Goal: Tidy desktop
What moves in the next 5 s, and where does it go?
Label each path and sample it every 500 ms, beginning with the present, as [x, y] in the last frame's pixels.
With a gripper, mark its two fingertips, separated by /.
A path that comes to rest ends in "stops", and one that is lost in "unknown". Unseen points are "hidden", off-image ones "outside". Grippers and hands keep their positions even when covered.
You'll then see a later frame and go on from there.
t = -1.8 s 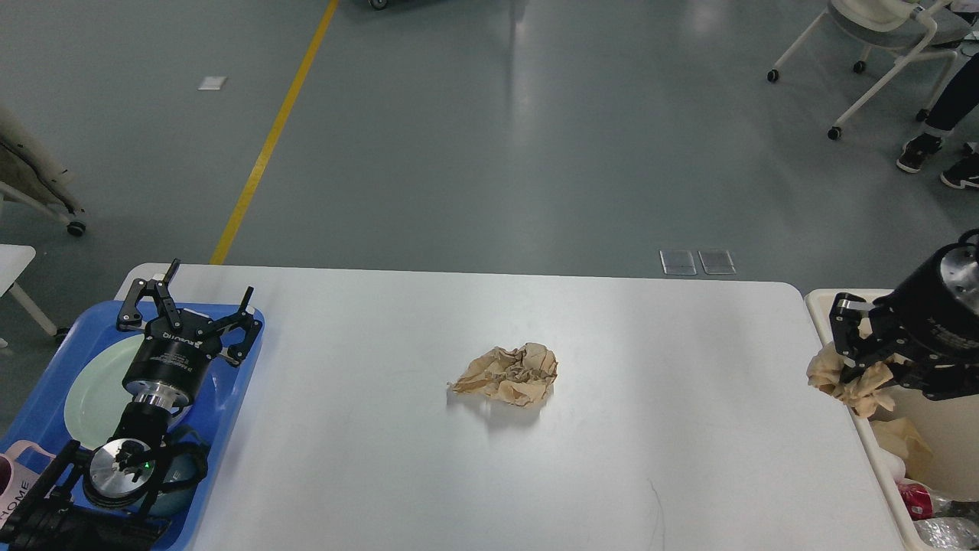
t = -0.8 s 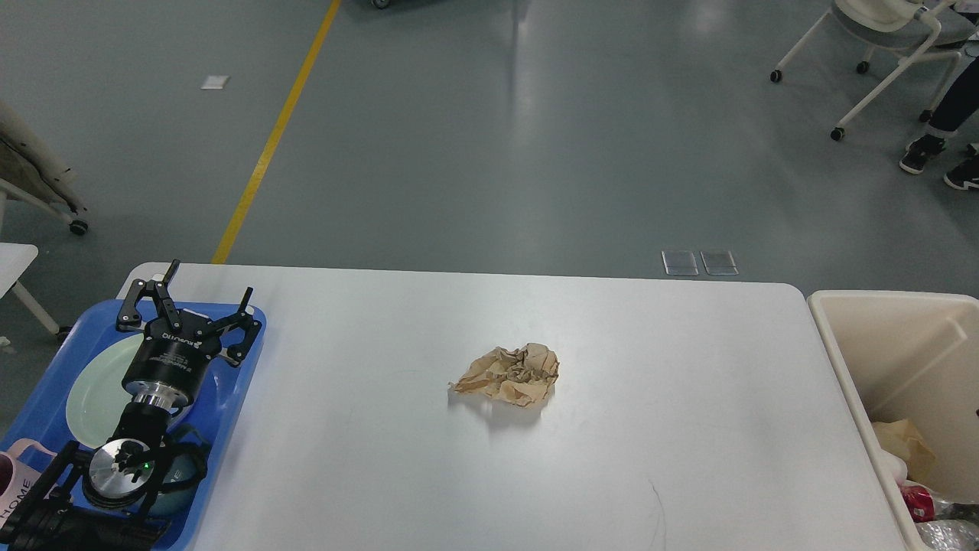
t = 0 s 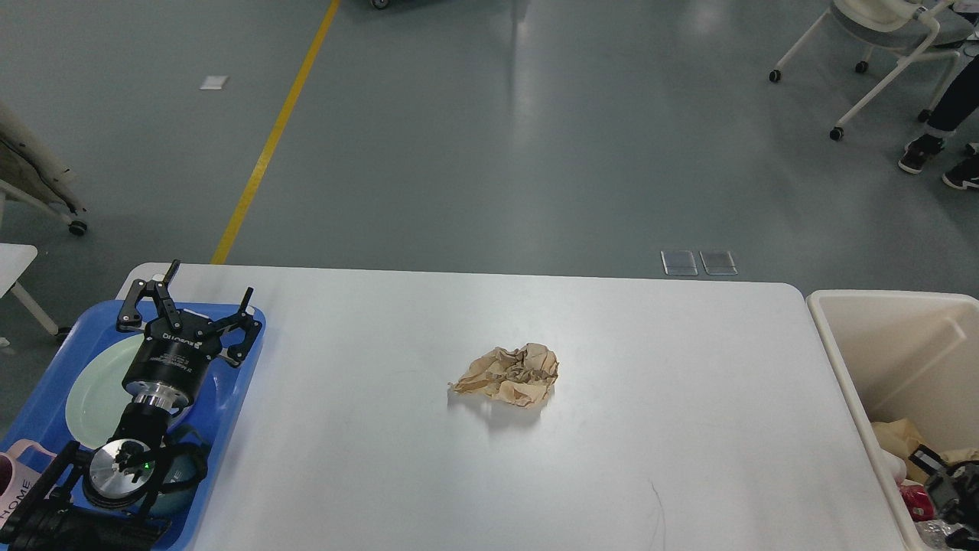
small crumpled brown paper: [964, 468] [915, 424] [874, 395] [869, 401] [869, 401] [869, 401] hidden hidden hidden hidden hidden
robot's right gripper: [930, 461]/outside [947, 448]/outside [902, 398]/[971, 436] [780, 332]/[863, 335] [724, 316]/[815, 333] [640, 310]/[714, 331] [529, 361]/[582, 388] [517, 342]/[562, 375] [506, 372]/[548, 405] [529, 401]/[531, 403] [549, 397]/[549, 397]

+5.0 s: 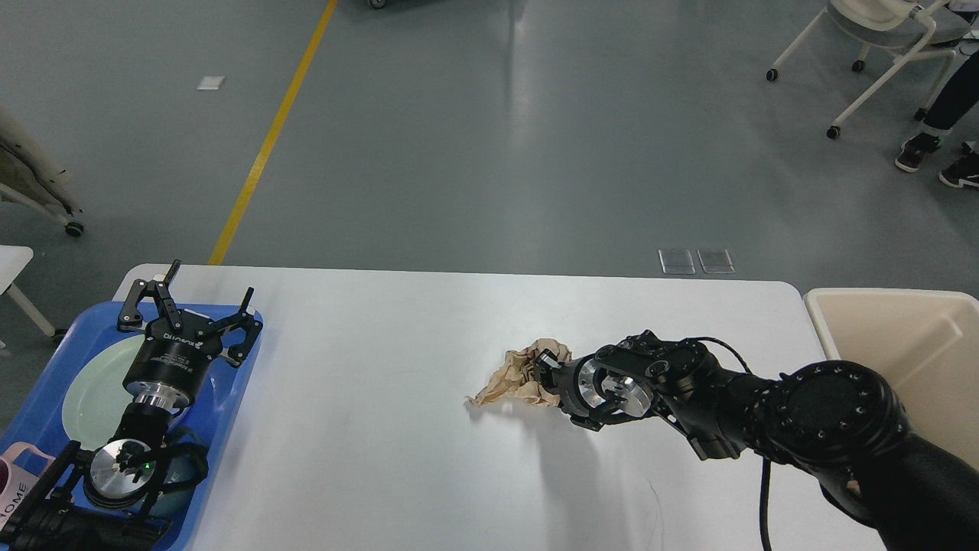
large crumpled brown paper: [523, 376] [615, 372] [726, 356] [796, 322] [903, 378] [962, 429] [942, 461] [932, 467] [918, 453] stops
robot's right gripper: [549, 397]/[549, 397] [584, 383]/[584, 383] [759, 358]/[759, 358] [832, 324]/[832, 324] outside outside outside [964, 461]/outside outside [885, 205]/[841, 258] [822, 242]/[758, 274]

